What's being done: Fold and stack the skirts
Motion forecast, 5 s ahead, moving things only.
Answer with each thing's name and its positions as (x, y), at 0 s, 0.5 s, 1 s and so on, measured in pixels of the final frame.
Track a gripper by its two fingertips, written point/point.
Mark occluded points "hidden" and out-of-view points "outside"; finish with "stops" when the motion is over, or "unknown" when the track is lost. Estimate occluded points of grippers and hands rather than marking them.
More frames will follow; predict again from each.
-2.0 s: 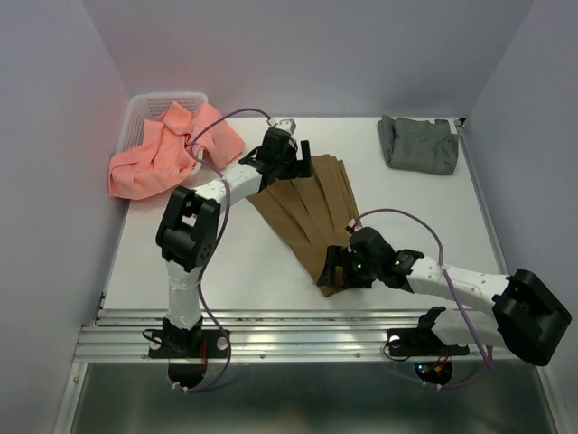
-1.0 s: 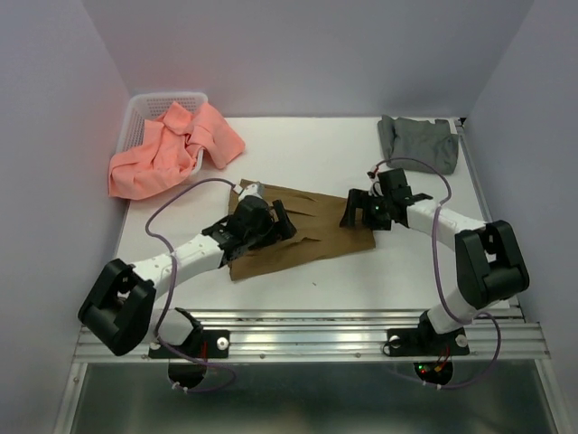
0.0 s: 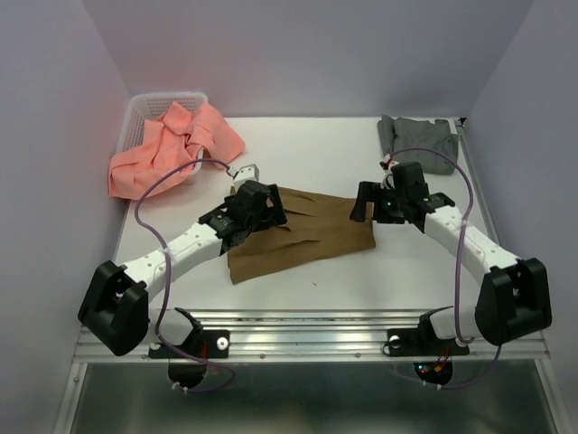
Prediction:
robot's left gripper: (254, 219)/(282, 213) (247, 230)/(272, 222) (201, 215)/(226, 203) (237, 200)/(262, 192) (272, 231)/(298, 228) (203, 245)/(228, 231) (216, 202)/(242, 186) (259, 213)/(286, 206) (269, 218)/(295, 214) (270, 212)/(297, 208) (273, 203)/(301, 201)
robot's right gripper: (349, 217)/(375, 218) (330, 239)/(351, 239) (332, 242)/(354, 244) (332, 241)/(355, 243) (334, 240)/(357, 242) (336, 238)/(360, 240) (340, 226)/(365, 225) (360, 215)/(388, 220) (356, 218)/(383, 222) (355, 211)/(376, 214) (361, 210)/(372, 212)

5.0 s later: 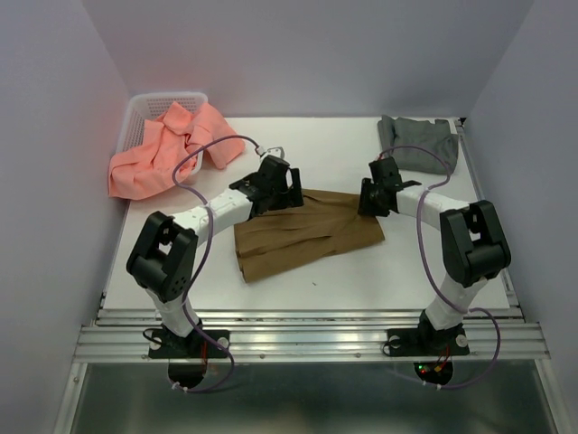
brown pleated skirt: (300, 229) (300, 229) (303, 227) (312, 224) (317, 222) (314, 223) (308, 225) (303, 227) stops
robot's left gripper: (273, 203)/(301, 201) (272, 208)/(299, 205) (271, 217)/(297, 215) (278, 217)/(306, 217) (308, 226)/(309, 226) (318, 229)/(318, 229) (320, 228)/(320, 228) (316, 227)/(316, 227) (292, 220)/(292, 220) (278, 236)/(278, 236) (280, 234)/(280, 234)
robot's right gripper: (360, 210)/(372, 212) (359, 217)/(381, 220) (366, 221)/(366, 221) (376, 213)/(377, 213) (377, 202)/(379, 202) (355, 199)/(357, 198) (334, 203)/(335, 203) (327, 207)/(329, 208) (326, 209)/(327, 210) (326, 208)/(328, 209) (319, 207)/(321, 208)

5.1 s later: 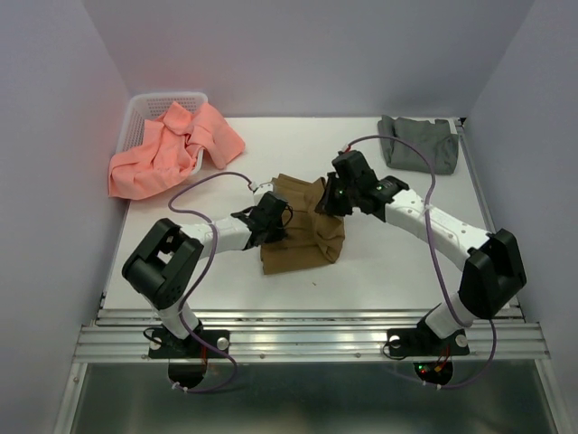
robot's left gripper: (280, 234)/(280, 234) (281, 235)/(281, 235) (271, 224)/(272, 224) (246, 222)/(274, 213) (292, 196)/(319, 194) (282, 239)/(307, 235) (275, 227)/(301, 225) (280, 223)/(305, 224) (275, 246)/(298, 249) stops
robot's right gripper: (315, 210)/(317, 210) (296, 218)/(298, 219) (268, 205)/(286, 208) (288, 177)/(316, 179) (307, 235)/(330, 226) (298, 250)/(315, 236) (300, 256)/(316, 243) (313, 173)/(338, 169) (269, 184)/(287, 182) (253, 202)/(265, 201) (264, 217)/(278, 220)

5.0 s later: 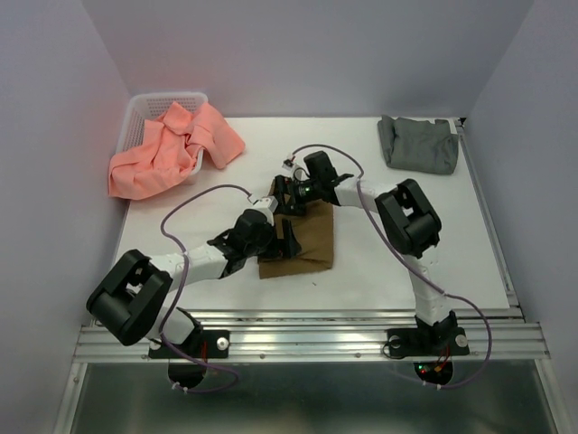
brown pleated skirt: (297, 231) (325, 237) (326, 238) (326, 238) (326, 232) (325, 224) stops
robot's left gripper: (275, 246)/(299, 247) (257, 218)/(284, 216) (270, 211)/(295, 209) (284, 223)/(294, 222) (295, 213)/(296, 213) (304, 203)/(305, 203) (298, 206)/(299, 206) (276, 193)/(303, 190) (294, 195)/(319, 193) (290, 202)/(313, 198) (281, 174)/(307, 171)
robot's right gripper: (265, 217)/(280, 219) (317, 205)/(338, 214) (319, 201)/(342, 196) (314, 210)/(329, 205) (322, 201)/(324, 200) (340, 193)/(342, 193) (331, 200)/(336, 200) (331, 172)/(358, 173) (316, 193)/(338, 200) (317, 195)/(337, 205) (337, 173)/(361, 177)

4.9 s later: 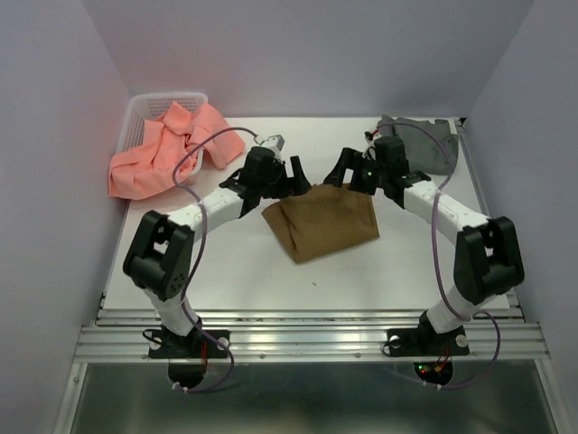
brown pleated skirt: (326, 221) (326, 221) (326, 221) (324, 220) (322, 219) (321, 217) (341, 181) (360, 152) (384, 135) (392, 128) (406, 132)
robot's left gripper: (286, 189)/(310, 187) (279, 205)/(304, 202) (285, 218)/(310, 215) (289, 214)/(313, 211) (291, 211)/(315, 209) (287, 204)/(312, 203) (256, 178)/(285, 173) (226, 183)/(255, 174) (221, 183)/(250, 174) (221, 186)/(250, 177) (226, 190)/(255, 182)
robot's right gripper: (325, 181)/(347, 186) (377, 199)/(401, 209) (361, 205)/(381, 214) (339, 210)/(356, 214) (328, 212)/(344, 212) (336, 211)/(341, 210) (355, 168)/(361, 166) (372, 138)/(378, 135) (399, 114)/(405, 111) (402, 100)/(409, 97) (434, 122)/(441, 121)

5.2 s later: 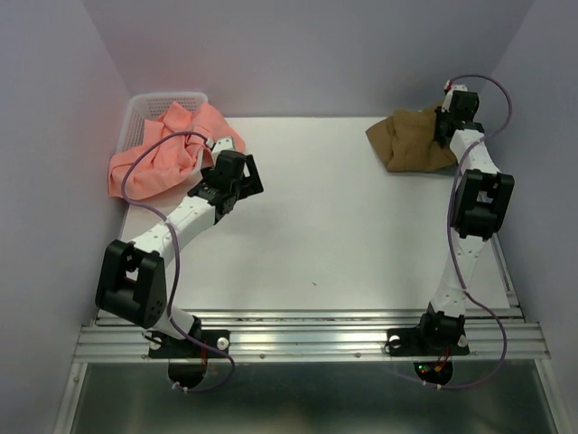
salmon pink skirt: (172, 152) (172, 152) (172, 152) (172, 152) (172, 152) (172, 152) (172, 152) (174, 141) (193, 101) (258, 174) (331, 288)
robot's left gripper: (228, 190)/(256, 183) (230, 193)/(257, 186) (233, 190)/(260, 183) (217, 186)/(245, 175) (183, 188)/(209, 170) (146, 130)/(170, 115) (163, 159)/(183, 148) (177, 134)/(177, 134) (171, 27)/(171, 27) (282, 176)/(298, 182) (240, 246)/(264, 236)
robot's right gripper: (441, 134)/(447, 134) (440, 139)/(467, 143) (449, 103)/(479, 109) (426, 120)/(456, 129) (375, 192)/(399, 200) (373, 192)/(395, 199) (374, 193)/(397, 201) (377, 193)/(400, 200) (378, 192)/(402, 199) (389, 197)/(414, 208) (377, 208)/(401, 214)

